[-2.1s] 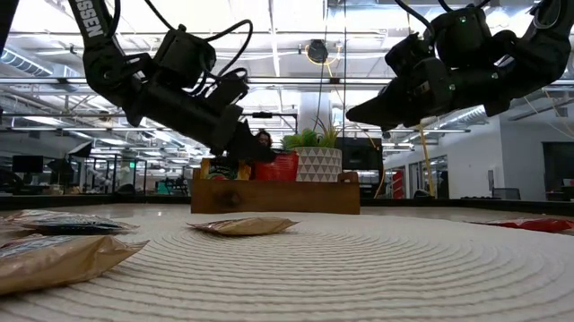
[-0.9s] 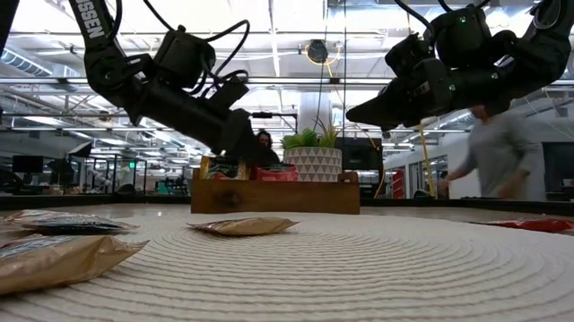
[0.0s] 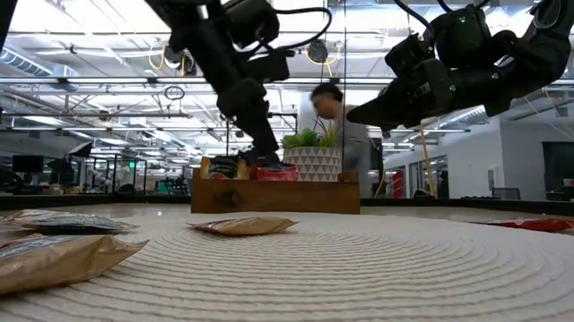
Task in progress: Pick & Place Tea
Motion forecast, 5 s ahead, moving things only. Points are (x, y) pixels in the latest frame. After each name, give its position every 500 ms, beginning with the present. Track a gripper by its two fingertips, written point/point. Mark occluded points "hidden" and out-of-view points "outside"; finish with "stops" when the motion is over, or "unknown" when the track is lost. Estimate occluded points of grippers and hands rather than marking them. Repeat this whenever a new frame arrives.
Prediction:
red tea packet: (529, 224) (529, 224) (529, 224) (529, 224) (529, 224) (529, 224) (529, 224) (529, 224) (530, 225) (528, 223) (486, 193)
robot's left gripper: (278, 151)/(278, 151) (281, 159)/(281, 159) (282, 199)/(282, 199) (276, 196)/(276, 197) (280, 198)/(280, 198) (290, 157)/(290, 159) (314, 98)/(314, 98) (312, 102)/(312, 102) stops
robot's right gripper: (345, 117)/(345, 117) (345, 117)/(345, 117) (345, 117)/(345, 117) (345, 117)/(345, 117) (345, 117)/(345, 117) (345, 116)/(345, 116) (371, 108)/(369, 109) (508, 178)/(479, 177) (551, 228)/(514, 221) (550, 241)/(517, 231) (517, 234)/(515, 234)

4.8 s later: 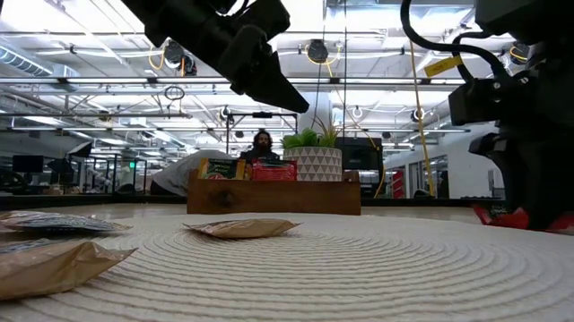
red tea packet: (525, 220) (427, 153) (377, 120) (362, 123) (358, 117) (330, 121) (301, 124) (282, 134) (281, 158) (278, 177) (274, 182)
robot's left gripper: (309, 108)/(310, 107) (326, 78)/(328, 75) (321, 87)/(325, 82) (345, 106)/(357, 93) (342, 113)/(352, 103) (347, 97)/(347, 97) (314, 97)/(314, 97) (274, 115)/(274, 115) (283, 131)/(283, 131) (288, 143)/(288, 143) (288, 117)/(290, 117)
robot's right gripper: (543, 245)/(531, 240) (422, 163)/(422, 162) (370, 129)/(370, 128) (354, 129)/(354, 129) (352, 124)/(352, 123) (347, 128)/(348, 124) (357, 135)/(360, 128) stops

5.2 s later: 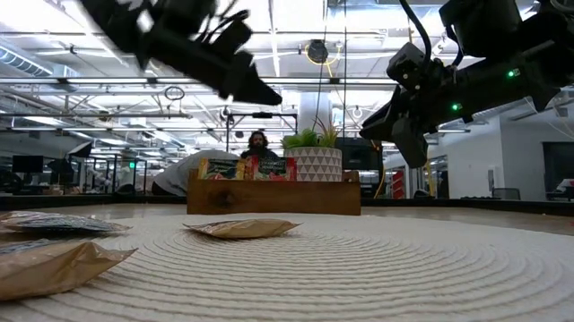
robot's left gripper: (281, 101)/(284, 100) (275, 158)/(275, 158) (276, 183)/(276, 183) (272, 193)/(272, 193) (272, 212)/(272, 212) (271, 187)/(271, 187) (273, 182)/(273, 182) (301, 128)/(301, 128) (292, 53)/(291, 53) (272, 86)/(273, 78) (272, 90)/(272, 78)
robot's right gripper: (360, 134)/(362, 128) (361, 136)/(363, 131) (361, 137)/(363, 131) (361, 137)/(363, 131) (361, 137)/(363, 131) (361, 136)/(363, 131) (361, 136)/(363, 130) (361, 123)/(363, 118) (413, 79)/(408, 78) outside outside

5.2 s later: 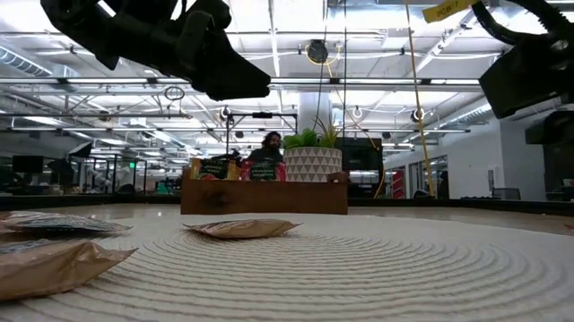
red tea packet: (572, 226) (563, 226) (477, 132) (404, 106) (338, 104) (324, 105) (324, 105) (324, 108) (321, 121) (317, 97) (316, 79)
robot's left gripper: (272, 90)/(272, 79) (272, 91)/(272, 82) (274, 85)/(275, 73) (284, 80)/(288, 58) (314, 95)/(322, 71) (324, 93)/(331, 68) (324, 96)/(331, 72) (322, 101)/(327, 90) (321, 100)/(321, 99) (320, 63)/(320, 63) (316, 54)/(316, 54)
robot's right gripper: outside outside (502, 132)/(502, 131) (349, 129)/(348, 128) (319, 115)/(319, 114) (320, 116)/(320, 116) (319, 116)/(319, 116) (319, 117)/(319, 116) (323, 114)/(325, 106) (347, 91)/(350, 84) (372, 101)/(373, 98)

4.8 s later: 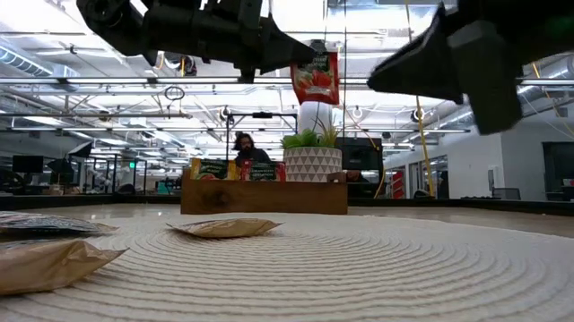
red tea packet: (315, 77) (317, 83) (315, 86) (314, 90) (314, 93) (313, 94) (313, 95) (313, 95) (296, 117) (277, 143) (265, 159)
robot's left gripper: (315, 52)/(315, 52) (317, 58)/(317, 58) (317, 61)/(317, 61) (316, 65)/(316, 65) (316, 66)/(316, 66) (315, 68)/(315, 68) (315, 70)/(315, 70) (315, 70)/(315, 70) (298, 98)/(298, 98) (276, 128)/(277, 128) (274, 130)/(274, 130)
robot's right gripper: (366, 85)/(369, 80) (398, 119)/(397, 118) outside outside outside outside outside outside outside (414, 46)/(407, 50) (401, 78)/(395, 80)

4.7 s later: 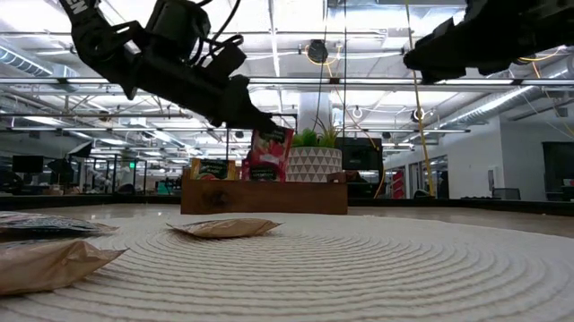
red tea packet: (271, 150) (263, 163) (263, 166) (264, 169) (264, 179) stops
robot's left gripper: (277, 124)/(277, 124) (269, 136)/(269, 136) (268, 141)/(268, 141) (268, 145)/(268, 145) (270, 154)/(270, 154) (270, 155)/(270, 155) (270, 156)/(270, 156) (270, 156)/(270, 156) (267, 154)/(271, 154) (268, 133)/(277, 136) (269, 146)/(269, 146)
robot's right gripper: (406, 58)/(400, 61) (397, 83)/(392, 84) (383, 78)/(379, 79) (377, 81)/(374, 82) (377, 81)/(374, 82) (377, 81)/(374, 82) (377, 81)/(374, 82) (377, 81)/(374, 82) (379, 85)/(375, 86) (379, 96)/(376, 96) (375, 111)/(374, 110)

